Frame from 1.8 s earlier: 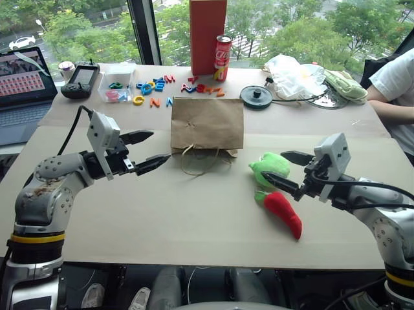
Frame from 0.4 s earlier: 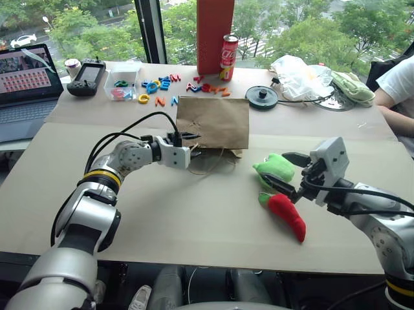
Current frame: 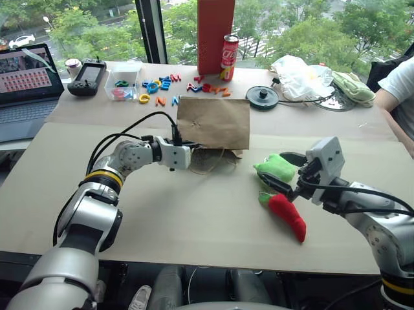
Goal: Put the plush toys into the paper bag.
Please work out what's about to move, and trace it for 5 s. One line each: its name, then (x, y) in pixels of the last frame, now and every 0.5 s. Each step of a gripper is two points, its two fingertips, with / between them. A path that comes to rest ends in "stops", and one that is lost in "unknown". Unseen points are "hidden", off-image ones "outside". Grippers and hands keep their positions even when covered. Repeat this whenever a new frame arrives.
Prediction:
brown paper bag: (213, 127) (205, 137) (203, 141) (204, 141) (206, 141) stops
green plush bell pepper: (275, 170) (271, 170) (271, 170) (271, 170) (270, 170) (270, 170) (270, 170) (270, 170) (270, 170) (270, 170) (281, 145)
left gripper: (200, 144)/(199, 146) (194, 136)/(193, 138) (193, 127)/(193, 129) (198, 126)/(198, 128) (198, 115)/(198, 116) (199, 107)/(199, 109) stops
right gripper: (279, 154)/(257, 172) (279, 154)/(257, 172) (248, 160)/(234, 173) (219, 148)/(210, 156) (212, 155)/(206, 161) (218, 158)/(211, 163) (263, 149)/(243, 155) (283, 152)/(260, 162) (275, 163)/(262, 173) (272, 164)/(265, 171) (286, 141)/(280, 148)

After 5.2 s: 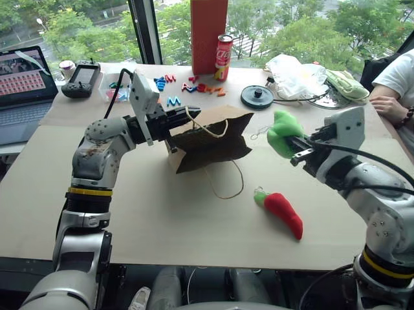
brown paper bag: (208, 139) (206, 139) (205, 136) (198, 137) (188, 137) (183, 141) (185, 143) stops
green plush bell pepper: (286, 134) (232, 157) (224, 150) (227, 151) (215, 130) (208, 133) hidden hidden hidden hidden hidden
red plush chili pepper: (281, 211) (281, 211) (283, 212) (281, 211) (282, 212) (281, 212) (282, 212) (281, 211) (280, 211) (270, 170) (218, 160)
left gripper: (201, 109)/(201, 111) (204, 109)/(204, 111) (206, 110)/(206, 112) (207, 110)/(207, 112) (210, 115)/(210, 118) (210, 115)/(210, 118) (211, 118)/(211, 120) (209, 125)/(209, 127) (209, 126)/(209, 127) (209, 123)/(209, 125) (211, 122)/(211, 124)
right gripper: (291, 132)/(285, 138) (237, 154)/(232, 160) (227, 146)/(223, 152) (229, 147)/(225, 154) (213, 126)/(207, 135) (215, 120)/(202, 134) (250, 136)/(229, 153) (295, 198)/(276, 218) (293, 214)/(286, 223) (281, 179)/(277, 184) (228, 162)/(224, 167)

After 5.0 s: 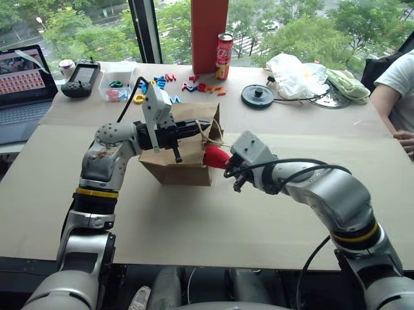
brown paper bag: (184, 145) (182, 144) (184, 143) (184, 144) (184, 145) (190, 142) (227, 124) (224, 127) (221, 134) stops
green plush bell pepper: hidden hidden hidden hidden hidden hidden (235, 124) (225, 130) (222, 139) stops
red plush chili pepper: (218, 160) hidden (193, 163) hidden hidden hidden (243, 124) (227, 135) (220, 146) (219, 150) (219, 150)
left gripper: (211, 122)/(211, 124) (213, 123)/(213, 125) (212, 123)/(212, 125) (212, 123)/(212, 125) (210, 123)/(210, 125) (215, 120)/(215, 122) (219, 99)/(219, 101) (208, 95)/(213, 100) (198, 97)/(209, 106) (177, 107)/(191, 116) (181, 125)/(194, 137)
right gripper: (228, 162)/(224, 167) (191, 154)/(186, 160) (199, 151)/(188, 171) (216, 160)/(207, 180) (218, 169)/(214, 177) (230, 154)/(227, 158) (249, 115)/(246, 118) (249, 110)/(244, 117) (246, 111)/(237, 126) (270, 104)/(244, 131) (245, 160)/(240, 165)

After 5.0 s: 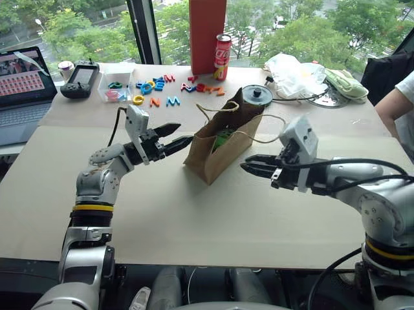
brown paper bag: (223, 136) (223, 136) (220, 134) (219, 132) (219, 132) (221, 132) (216, 125) (211, 119) (204, 166) (212, 185) (211, 184)
left gripper: (181, 125)/(194, 137) (181, 136)/(193, 149) (188, 148)/(201, 164) (191, 147)/(207, 162) (193, 142)/(210, 152) (203, 145)/(206, 147) (197, 139)/(200, 140) (191, 132)/(193, 134) (175, 163)/(175, 166) (185, 182)/(186, 184) (174, 171)/(174, 181)
right gripper: (245, 160)/(240, 165) (232, 149)/(230, 151) (220, 141)/(218, 143) (215, 140)/(213, 142) (213, 140)/(211, 142) (213, 140)/(211, 142) (239, 146)/(238, 148) (265, 151)/(265, 153) (289, 134)/(289, 136) (280, 156)/(280, 158) (276, 157)/(276, 159)

